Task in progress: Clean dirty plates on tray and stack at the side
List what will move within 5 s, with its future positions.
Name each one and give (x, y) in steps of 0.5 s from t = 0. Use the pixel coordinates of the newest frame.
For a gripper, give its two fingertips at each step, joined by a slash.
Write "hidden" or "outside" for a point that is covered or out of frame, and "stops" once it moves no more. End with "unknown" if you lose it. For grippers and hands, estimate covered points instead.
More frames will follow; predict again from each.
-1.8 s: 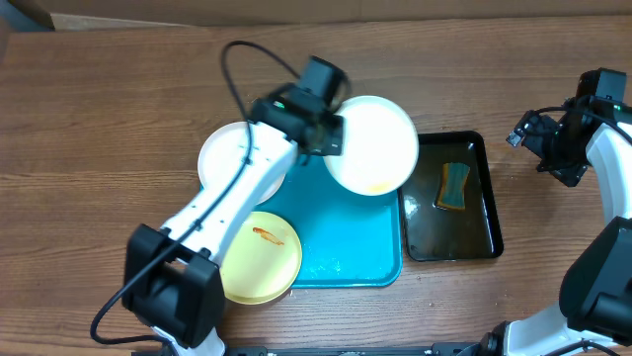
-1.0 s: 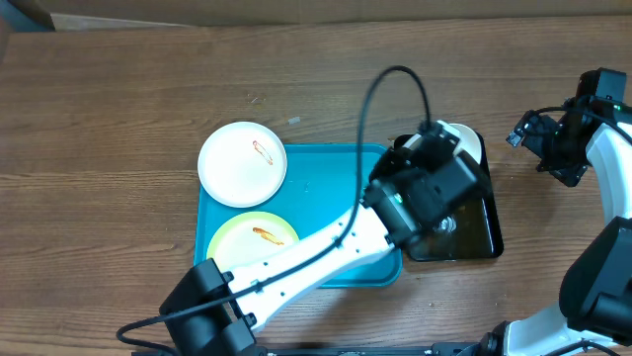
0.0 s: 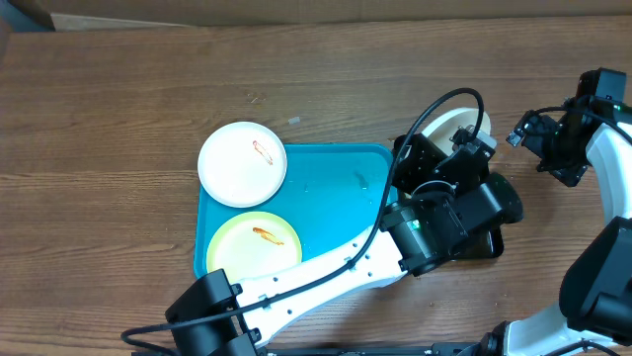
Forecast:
white plate: (452, 142) (404, 142) (234, 104) (174, 122) (149, 156) (133, 176) stops
pale pink plate: (242, 164) (242, 164) (242, 164) (242, 164) (242, 164) (242, 164) (243, 164) (246, 164) (252, 165) (274, 172) (307, 183)
robot's left gripper: (418, 139)/(418, 139) (360, 134)/(360, 134) (193, 120)/(193, 119) (96, 183)/(96, 183) (111, 210)/(120, 186) (180, 186)/(193, 171) (199, 183)/(217, 172) (204, 186)/(213, 180) (215, 186)/(215, 186) (228, 187)/(228, 187) (280, 190)/(280, 190)

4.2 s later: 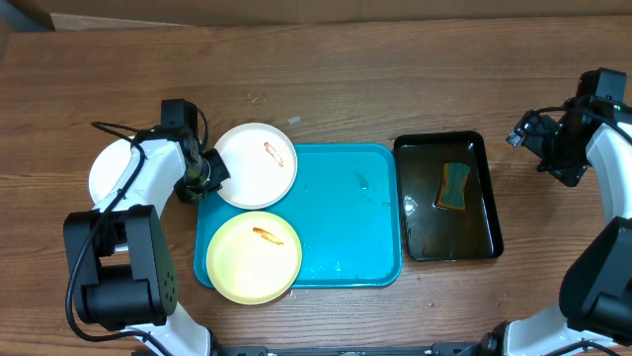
pale pink plate: (254, 165) (287, 176) (320, 188) (346, 197) stops
green and yellow sponge: (453, 186) (453, 186) (453, 186) (453, 186) (453, 186) (453, 186) (453, 187) (452, 194) (450, 197) stops
robot's left gripper: (216, 187)/(216, 187) (246, 185)/(246, 185) (297, 194)/(297, 194) (294, 191)/(304, 190) (296, 195)/(299, 195) stops
robot's right gripper: (512, 141)/(550, 171) (512, 141)/(550, 171) (512, 141)/(550, 171) (512, 141)/(550, 171) (512, 139)/(551, 170) (473, 151)/(503, 177) (436, 187)/(472, 198) (441, 204)/(451, 207) (434, 194)/(463, 201) (443, 197)/(456, 200) (441, 180)/(468, 186)

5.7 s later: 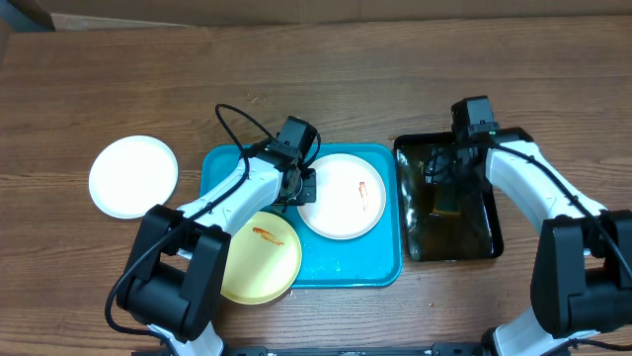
green and yellow sponge: (447, 194) (447, 196) (447, 192) (448, 186) (449, 195) (443, 195) (444, 187) (406, 184) (368, 184) stops
robot's right gripper: (434, 174)/(466, 182) (439, 192)/(454, 196) (449, 189)/(449, 189) (446, 180)/(447, 180) (451, 191)/(451, 191) (439, 187)/(439, 187) (446, 188)/(446, 188) (384, 154)/(385, 154) (363, 181)/(382, 175) (370, 181)/(370, 181) (368, 184)/(369, 184)

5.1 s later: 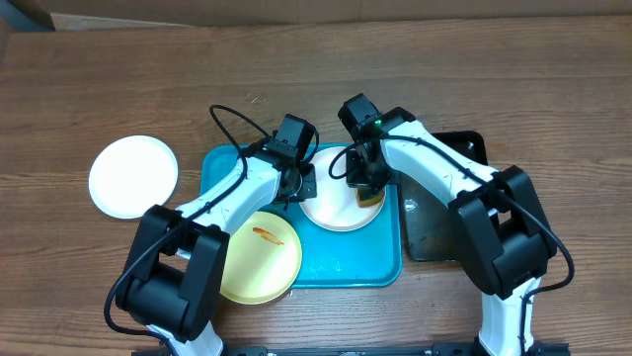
pale pink plate: (343, 188) (342, 188) (342, 189) (342, 189) (342, 189) (342, 189) (340, 170) (346, 154) (387, 149) (425, 149) (399, 143)
green and yellow sponge: (370, 189) (390, 177) (410, 164) (423, 170) (435, 177) (448, 183) (448, 183) (448, 183) (448, 183) hidden hidden
robot's left gripper: (298, 190)/(299, 190) (298, 191)/(299, 190) (298, 191)/(300, 190) (295, 191)/(302, 190) (289, 191)/(309, 190) (297, 192)/(301, 192) (294, 185)/(294, 185) (297, 141)/(297, 141) (347, 139)/(347, 139) (402, 140)/(402, 140) (420, 134)/(420, 134)
robot's right gripper: (367, 184)/(367, 184) (328, 199)/(329, 199) (414, 163)/(414, 163) (452, 177)/(452, 177) (449, 151)/(487, 164) (501, 143)/(540, 172) stops

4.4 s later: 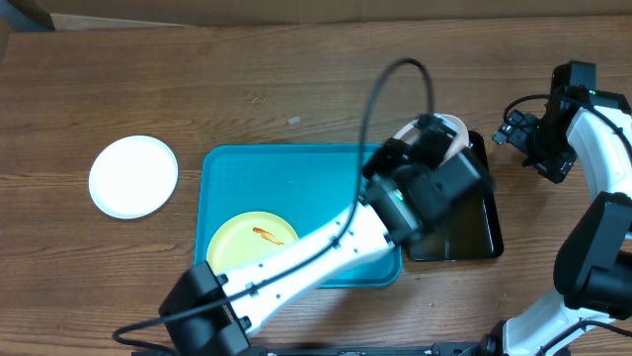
pale pink plate: (431, 150) (405, 144) (379, 138) (353, 133) (260, 150) (167, 168) (129, 175) stops
robot's left gripper: (391, 141)/(392, 141) (421, 135)/(421, 135) (404, 150)/(404, 150) (302, 130)/(302, 130) (142, 157)/(142, 157) (96, 192)/(104, 176) (137, 201)/(163, 160) (213, 203)/(247, 185) (237, 223)/(269, 215) (210, 285)/(242, 269) (218, 290)/(234, 280)

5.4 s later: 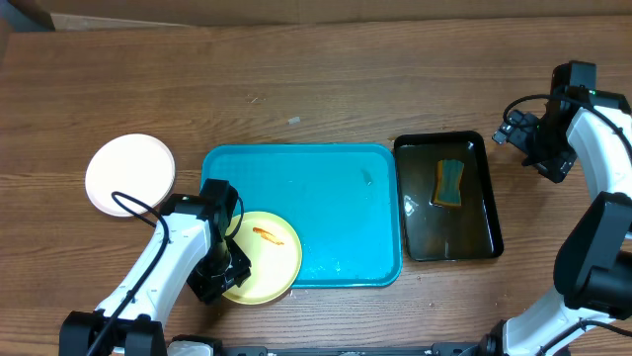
yellow plate: (254, 257) (254, 257) (256, 255) (276, 239) (300, 220) (317, 206) (326, 202) stops
robot's left gripper: (218, 300)/(236, 287) (219, 302)/(234, 291) (222, 302)/(236, 292) (237, 264)/(237, 263) (258, 224)/(258, 224) (274, 215)/(274, 215) (285, 207)/(285, 207) (275, 209)/(288, 205) stops
robot's right gripper: (501, 143)/(540, 172) (501, 143)/(540, 172) (501, 143)/(540, 172) (501, 143)/(540, 172) (501, 143)/(540, 172) (501, 143)/(540, 172) (501, 143)/(540, 172) (501, 143)/(540, 172) (492, 150)/(531, 179) (447, 145)/(490, 167) (429, 183)/(475, 194)

